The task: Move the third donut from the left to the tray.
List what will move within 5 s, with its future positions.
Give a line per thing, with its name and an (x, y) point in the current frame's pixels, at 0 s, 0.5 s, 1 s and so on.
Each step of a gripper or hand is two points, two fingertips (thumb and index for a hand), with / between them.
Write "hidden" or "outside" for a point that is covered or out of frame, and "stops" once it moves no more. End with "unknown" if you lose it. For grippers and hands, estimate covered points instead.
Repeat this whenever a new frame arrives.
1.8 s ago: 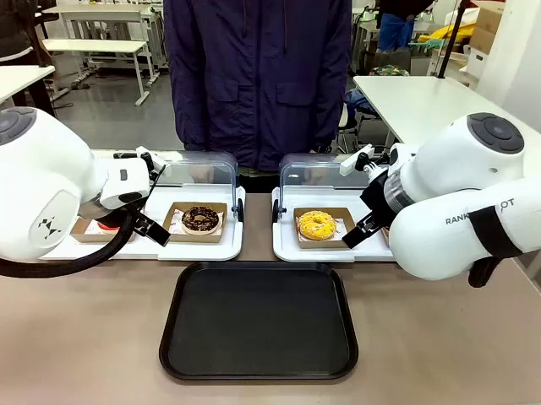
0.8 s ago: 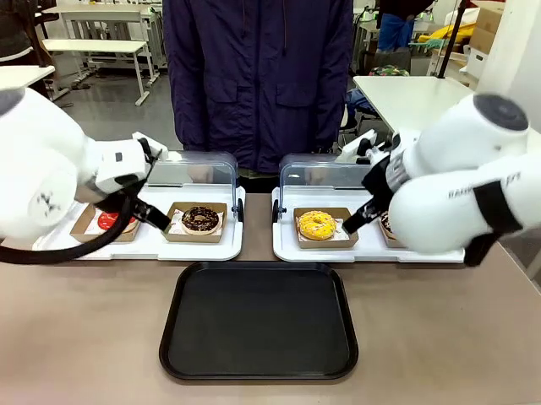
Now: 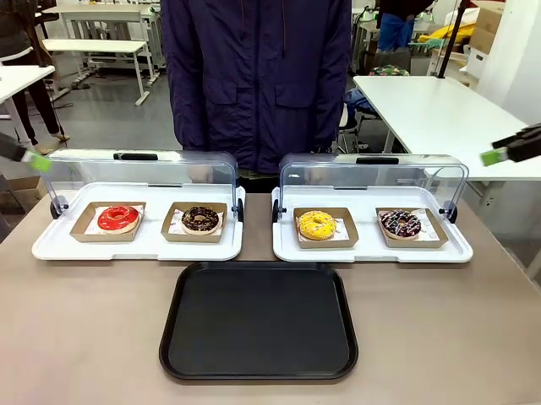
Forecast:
robot's left gripper: (45, 168)/(41, 162) outside outside outside stops
robot's right gripper: (496, 148)/(486, 158) outside outside stops

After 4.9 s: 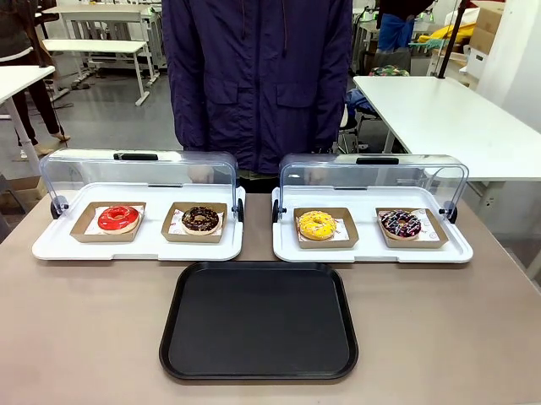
hand on the left: (210, 180)/(203, 188) (210, 180)/(203, 188) (210, 180)/(204, 188) (211, 180)/(204, 188) (211, 180)/(204, 188) (209, 180)/(202, 188) (207, 180)/(200, 188) (198, 179)/(192, 188) (185, 179)/(178, 188) (190, 179)/(184, 188) (205, 179)/(199, 188)
hand on the right: (308, 180)/(314, 188) (308, 179)/(313, 188) (308, 178)/(312, 188) (316, 153)/(315, 165) (331, 107)/(324, 123) (329, 125)/(323, 143) (327, 140)/(322, 160) stops

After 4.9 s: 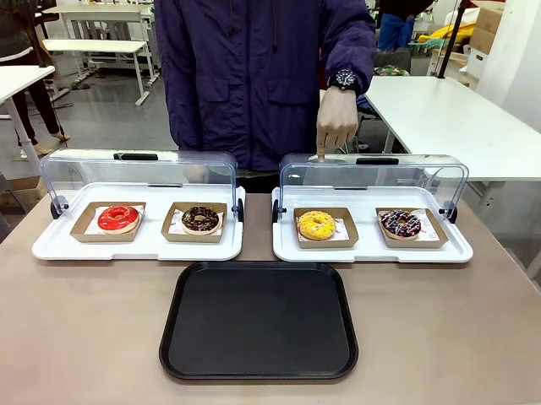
robot's right gripper: outside (495, 121)/(504, 143) (405, 163)/(405, 194) (389, 170)/(387, 202) (383, 173)/(384, 206) (342, 205)/(344, 237) (335, 215)/(339, 246) (338, 217)/(343, 246) (343, 223)/(347, 252) (345, 226)/(350, 255) (345, 233)/(348, 253)

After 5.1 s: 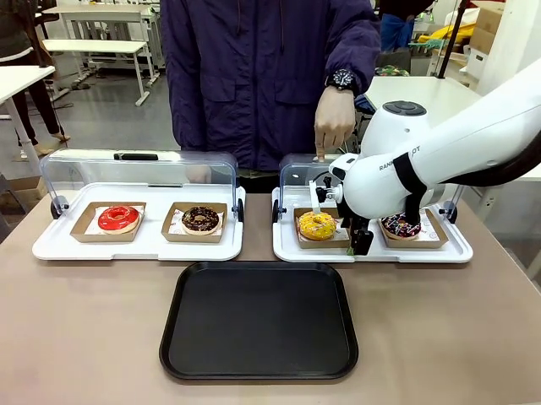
yellow sprinkled donut in a paper box: (325, 227) (325, 227) (325, 227) (325, 226) (325, 223) (328, 210) (330, 214) (320, 230) (299, 255) (279, 281) (266, 300)
hand on the right: (324, 143)/(321, 162) (324, 143)/(321, 162) (323, 146)/(321, 164) (315, 160)/(319, 173) (307, 178)/(312, 187) stops
robot's right gripper: (345, 238)/(347, 250) (347, 247)/(347, 248) (347, 246)/(347, 247) (347, 246)/(347, 246) (346, 244)/(346, 244) (352, 231)/(352, 232) (356, 238)/(356, 238) (347, 258)/(347, 259) (318, 284)/(318, 285) (302, 315)/(302, 316) (296, 329)/(297, 330)

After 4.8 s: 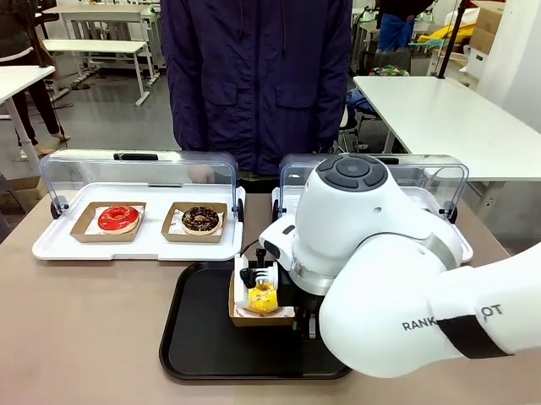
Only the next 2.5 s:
yellow sprinkled donut in a paper box: (266, 297) (265, 305) (269, 307) stops
robot's right gripper: (298, 326)/(298, 327) (296, 333)/(296, 334) (298, 337)/(298, 338) (298, 317)/(301, 356) (298, 310)/(300, 343) (309, 280)/(314, 327)

